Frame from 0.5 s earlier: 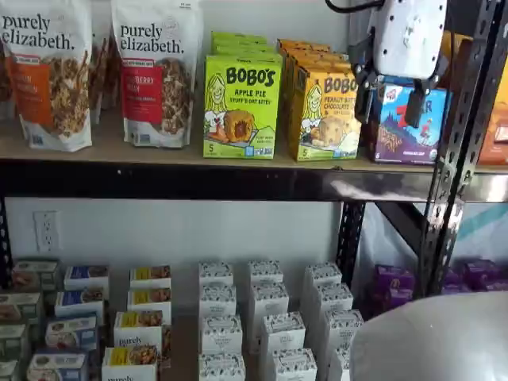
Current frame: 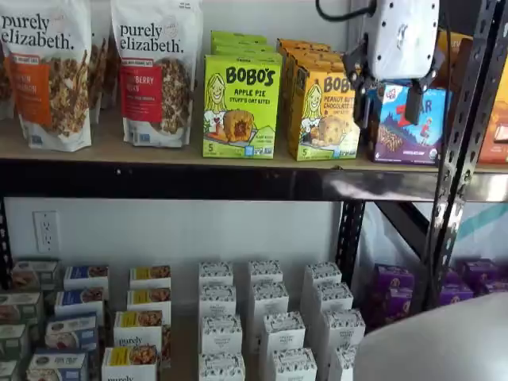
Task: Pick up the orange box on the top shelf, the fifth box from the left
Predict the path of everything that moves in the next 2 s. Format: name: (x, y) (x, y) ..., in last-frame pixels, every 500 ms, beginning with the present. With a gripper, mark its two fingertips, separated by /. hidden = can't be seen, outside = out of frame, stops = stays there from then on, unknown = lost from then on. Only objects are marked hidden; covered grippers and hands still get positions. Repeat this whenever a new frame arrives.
robot gripper: (361, 128)/(411, 124) (349, 121)/(398, 120) (336, 114)/(385, 116) (326, 106)/(374, 109) (319, 97)/(365, 99)

